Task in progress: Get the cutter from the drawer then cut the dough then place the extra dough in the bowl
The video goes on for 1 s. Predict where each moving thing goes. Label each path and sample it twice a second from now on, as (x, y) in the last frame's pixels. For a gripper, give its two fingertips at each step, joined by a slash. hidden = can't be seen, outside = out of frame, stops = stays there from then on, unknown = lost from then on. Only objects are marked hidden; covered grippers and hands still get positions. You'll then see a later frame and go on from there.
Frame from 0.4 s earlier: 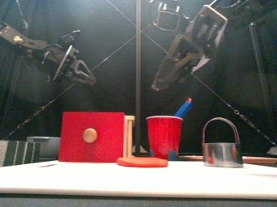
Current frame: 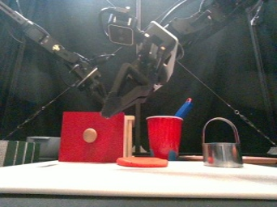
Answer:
left gripper: (108, 108)/(105, 110) (110, 119)/(105, 121) (111, 119)/(106, 121)
right gripper: (106, 118)/(102, 114) (71, 133)/(77, 129) (82, 139)/(90, 136)

